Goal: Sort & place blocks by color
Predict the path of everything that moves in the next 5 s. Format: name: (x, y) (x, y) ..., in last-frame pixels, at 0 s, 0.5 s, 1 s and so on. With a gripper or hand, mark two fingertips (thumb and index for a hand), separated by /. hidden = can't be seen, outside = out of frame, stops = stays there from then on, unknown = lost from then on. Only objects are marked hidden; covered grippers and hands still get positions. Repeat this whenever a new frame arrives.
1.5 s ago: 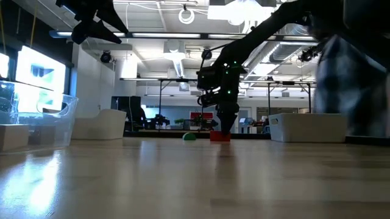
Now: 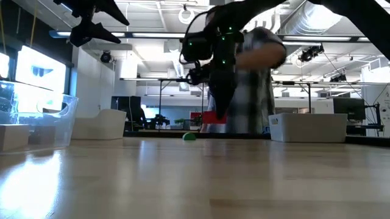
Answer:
red block: (214, 117) (198, 97) (181, 77) (163, 33) (155, 25) (156, 26) (158, 28) (154, 39) (146, 56) (127, 74) (108, 87)
robot's left gripper: (121, 42)/(129, 27) (121, 42)/(129, 26) (120, 37)/(127, 18) (118, 34)/(125, 14) (136, 29)/(143, 7) (150, 37)/(157, 16) (156, 33)/(160, 23) (156, 33)/(159, 23) (144, 57)/(148, 51) (123, 75)/(128, 72) (106, 85)/(111, 84)
robot's right gripper: (220, 120)/(220, 120) (215, 118)/(215, 119) (186, 81)/(188, 83) (167, 38)/(170, 41) (157, 28)/(161, 31) (158, 29)/(162, 32) (160, 32)/(164, 34) (159, 31)/(167, 35) (164, 36)/(173, 38) (166, 41)/(176, 43) (168, 46)/(178, 48)

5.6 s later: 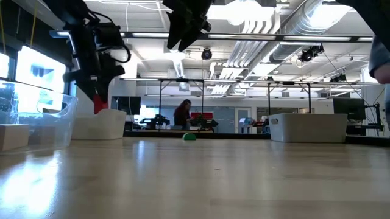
hand on the left: outside outside outside (368, 65)/(372, 69) (367, 64)/(370, 68) (365, 76)/(367, 82) (366, 118)/(361, 125) (379, 126)/(374, 134) outside outside outside
hand on the right: outside outside outside (374, 63)/(376, 68) (373, 64)/(375, 69) (379, 75)/(379, 80) (383, 92)/(385, 100) outside (371, 96)/(373, 105) outside outside
robot's left gripper: (97, 102)/(105, 102) (92, 103)/(103, 102) (98, 83)/(104, 76) (89, 54)/(90, 40) (72, 41)/(62, 22) (62, 23)/outside (34, 10)/outside outside outside outside outside
robot's right gripper: (169, 49)/(179, 51) (169, 49)/(179, 51) (168, 48)/(179, 51) (169, 48)/(181, 53) (166, 46)/(182, 54) (166, 46)/(182, 55) (168, 49)/(183, 57) stops

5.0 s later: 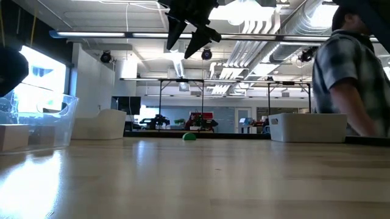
long dark green block: hidden hidden hidden hidden (127, 37) (140, 28) (154, 23) (171, 35) (189, 48) (210, 56) (218, 60)
clear plastic bin: (35, 117) (38, 116) (40, 117) (41, 118) stops
robot's left gripper: outside outside outside (57, 72)/(46, 70) (124, 43)/(122, 42) (146, 26)/(145, 26) (147, 27)/(147, 27) (150, 30)/(148, 30) (146, 40)/(144, 40) (145, 41)/(143, 43) (145, 41)/(145, 46)
robot's right gripper: (169, 50)/(184, 58) (169, 50)/(185, 59) (165, 42)/(181, 55) (160, 22)/(175, 43) outside/(163, 26) (150, 8)/(168, 32) (156, 17)/(158, 21) (160, 21)/(162, 24) (190, 43)/(192, 44) (220, 55)/(222, 55) (219, 56)/(220, 56)

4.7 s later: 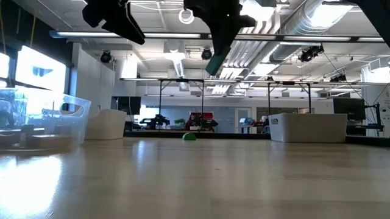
long dark green block: (218, 60) (218, 60) (240, 69) (262, 78) (285, 88) hidden hidden hidden hidden hidden hidden
robot's left gripper: (145, 39)/(144, 43) (145, 44)/(146, 49) (144, 49)/(147, 55) (142, 54)/(145, 60) (140, 57)/(144, 63) (143, 53)/(148, 59) (143, 53)/(149, 59) (143, 53)/(149, 59) (145, 61)/(152, 63) (157, 58)/(163, 57) (168, 53)/(172, 52)
robot's right gripper: (219, 56)/(221, 56) (219, 57)/(220, 57) (224, 54)/(226, 54) (245, 66)/(246, 66) (284, 83)/(285, 83) (291, 107)/(293, 106) (291, 112)/(296, 111) (279, 105)/(287, 106) (248, 90)/(256, 93) (227, 74)/(234, 79) (221, 69)/(228, 75)

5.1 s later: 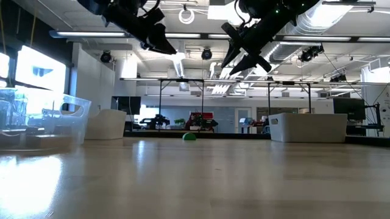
green half-round block: (189, 136) (189, 136) (189, 136) (189, 136) (189, 136) (189, 136) (190, 136) (194, 121) (200, 95) (209, 74) (213, 63)
robot's left gripper: (171, 53)/(175, 53) (185, 79)/(187, 78) (188, 109)/(190, 109) (188, 126)/(190, 127) (189, 132)/(191, 133) (186, 134)/(187, 135) (188, 134)/(188, 134) (188, 132)/(188, 132) (196, 100)/(196, 100) (209, 63)/(209, 63) (205, 62)/(206, 63)
robot's right gripper: (221, 69)/(228, 75) (221, 68)/(227, 74) (221, 69)/(228, 74) (221, 69)/(228, 74) (222, 70)/(229, 76) (222, 70)/(229, 76) (222, 70)/(229, 76) (221, 69)/(228, 75) (218, 65)/(224, 73) (210, 54)/(216, 63) (210, 55)/(216, 63)

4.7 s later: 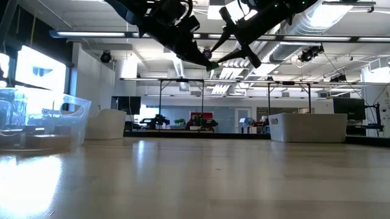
green half-round block: (212, 66) (214, 61) (216, 56) (222, 56) (246, 74) (271, 91) (294, 98) (303, 104) hidden hidden hidden
robot's left gripper: (209, 64)/(209, 63) (204, 58)/(204, 58) (212, 50)/(212, 50) (211, 50)/(212, 51) (204, 54)/(207, 56) (194, 51)/(198, 51) (183, 38)/(186, 36) (181, 28)/(185, 23) (171, 13)/(174, 4) (153, 11)/outside (123, 13)/outside
robot's right gripper: (210, 54)/(216, 62) (211, 55)/(217, 63) (208, 51)/(214, 59) (210, 53)/(212, 57) (228, 76)/(232, 79) (263, 96)/(266, 96) (287, 101)/(291, 100) (295, 102)/(304, 100) (288, 103)/(299, 102) (264, 97)/(275, 99) (221, 67)/(231, 77)

